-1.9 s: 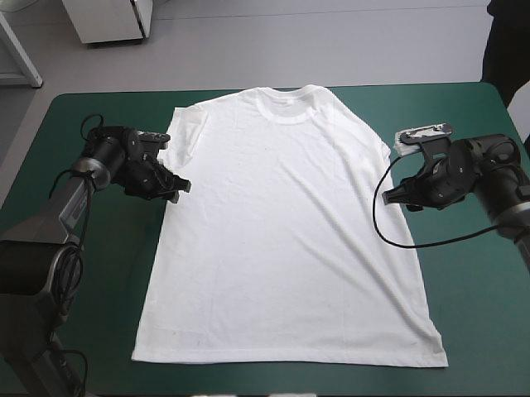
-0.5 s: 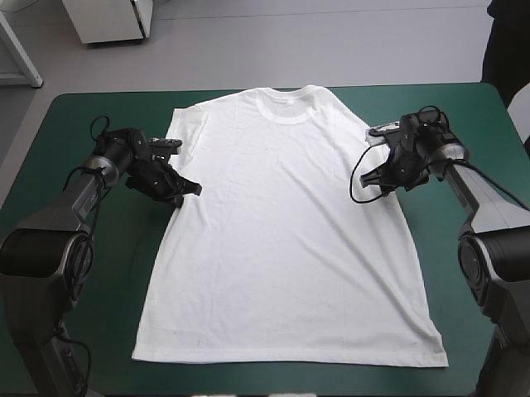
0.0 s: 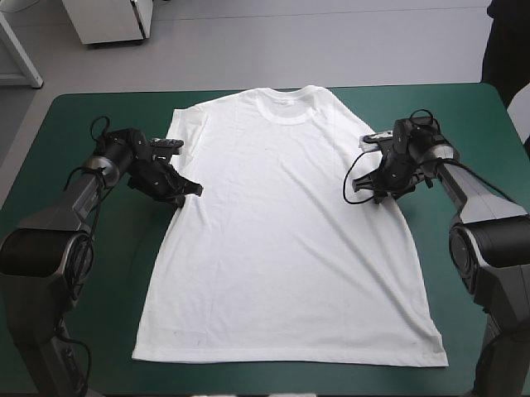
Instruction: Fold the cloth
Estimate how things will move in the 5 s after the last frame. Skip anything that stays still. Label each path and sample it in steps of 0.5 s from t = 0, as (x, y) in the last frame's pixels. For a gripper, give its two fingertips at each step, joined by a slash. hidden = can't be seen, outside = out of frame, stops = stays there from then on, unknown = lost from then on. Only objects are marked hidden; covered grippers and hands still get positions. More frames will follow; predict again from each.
white T-shirt: (286, 233) (286, 231) (296, 192) (292, 132) (289, 71) (288, 92) (287, 127) (284, 161) (284, 190) (286, 206) (288, 209)
left gripper: (180, 208)/(182, 204) (179, 202)/(181, 199) (150, 156)/(153, 153) (142, 100)/(145, 97) (134, 45)/(136, 41) (150, 81)/(153, 77) (171, 133)/(175, 129) (162, 190)/(165, 187) (155, 235)/(159, 232) (153, 251)/(157, 247) (139, 230)/(151, 221)
right gripper: (377, 203)/(382, 198) (383, 198)/(386, 195) (413, 127)/(412, 122) (415, 74)/(415, 69) (416, 21)/(418, 16) (408, 60)/(409, 55) (397, 114)/(399, 110) (394, 184)/(398, 180) (404, 232)/(407, 229) (407, 256)/(409, 253) (413, 239)/(404, 233)

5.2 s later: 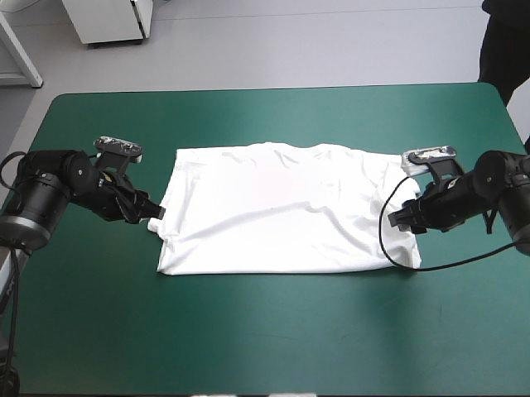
left gripper: (135, 223)/(149, 212) (155, 220)/(166, 214) (158, 222)/(163, 218) (167, 213)/(171, 209) (176, 204)/(179, 201) (185, 197)/(192, 196) (194, 191)/(206, 192) (175, 228)/(190, 225) (155, 270)/(171, 262) (168, 273)/(180, 264) (175, 273)/(184, 265)
right gripper: (416, 233)/(402, 227) (416, 208)/(404, 181) (416, 207)/(404, 180) (417, 203)/(406, 174) (418, 198)/(407, 168) (418, 201)/(407, 171) (418, 205)/(406, 175) (424, 223)/(411, 192) (431, 243)/(417, 211) (433, 249)/(419, 217) (428, 253)/(422, 225)

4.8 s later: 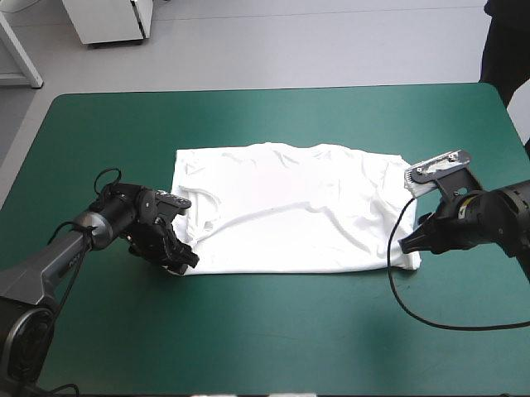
white T-shirt: (290, 210) (290, 210) (290, 210) (290, 210) (290, 210) (290, 212) (286, 223) (287, 195) (292, 192) stops
left gripper: (176, 274)/(185, 265) (174, 272)/(182, 265) (173, 270)/(179, 265) (172, 269)/(176, 265) (172, 269)/(176, 265) (172, 270)/(176, 267) (148, 265)/(151, 262) (157, 185)/(159, 182) (178, 171)/(180, 167) (177, 176)/(180, 170) (173, 180)/(179, 171)
right gripper: (434, 252)/(420, 220) (422, 253)/(424, 230) (410, 253)/(428, 240) (398, 254)/(432, 251) (397, 259)/(423, 256) (405, 260)/(410, 258) (417, 246)/(421, 243) (415, 189)/(417, 185) (399, 171)/(402, 169) (393, 171)/(400, 169) (401, 165)/(404, 153)

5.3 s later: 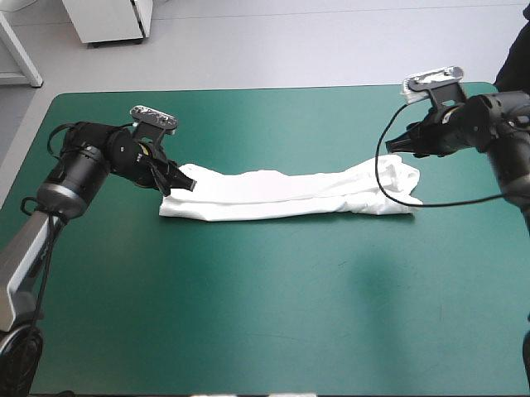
white T-shirt: (292, 193) (292, 193) (292, 193) (292, 193) (292, 193) (292, 193) (293, 189) (293, 182) (294, 175) (298, 167) (302, 164)
left gripper: (169, 182)/(178, 169) (234, 184)/(241, 173) (268, 195)/(273, 190) (273, 201)/(277, 198) (274, 202)/(278, 199) (274, 203)/(278, 200) (274, 203)/(278, 200) (273, 203)/(277, 200) (272, 203)/(277, 200) (272, 202)/(276, 199) (244, 171)/(248, 168)
right gripper: (417, 156)/(410, 130) (479, 206)/(470, 174) (489, 209)/(479, 177) (462, 196)/(460, 179) (438, 182)/(460, 193) (409, 180)/(430, 193) (397, 168)/(413, 179) (388, 152)/(398, 159) (379, 137)/(383, 139) (378, 123)/(382, 126) (381, 120)/(384, 123)

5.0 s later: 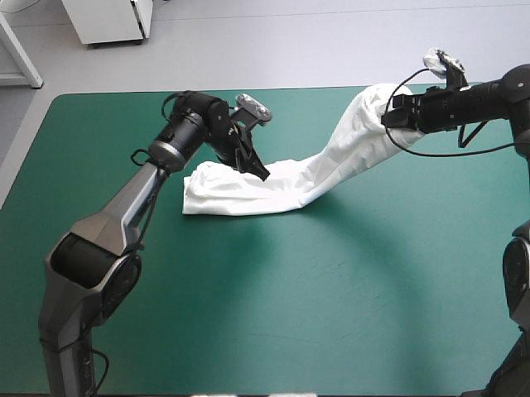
white T-shirt: (302, 164) (287, 167) (257, 175) (249, 184) (247, 189) (246, 193) (245, 195) (245, 195) (245, 195) (249, 197) (277, 195)
left gripper: (246, 172)/(250, 169) (173, 128)/(177, 122) (138, 164)/(143, 150) (132, 171)/(138, 158) (133, 173)/(140, 160) (135, 175)/(143, 161) (132, 179)/(149, 164) (126, 187)/(157, 170) (126, 187)/(157, 170) (126, 187)/(158, 170) (129, 189)/(161, 171)
right gripper: (382, 120)/(385, 123) (339, 126)/(343, 129) (261, 150)/(264, 154) (235, 175)/(239, 179) (258, 162)/(263, 166) (289, 143)/(294, 146) (308, 142)/(318, 146) (310, 163)/(331, 168) (295, 187)/(314, 190) (299, 191)/(304, 192) (329, 187)/(333, 189)

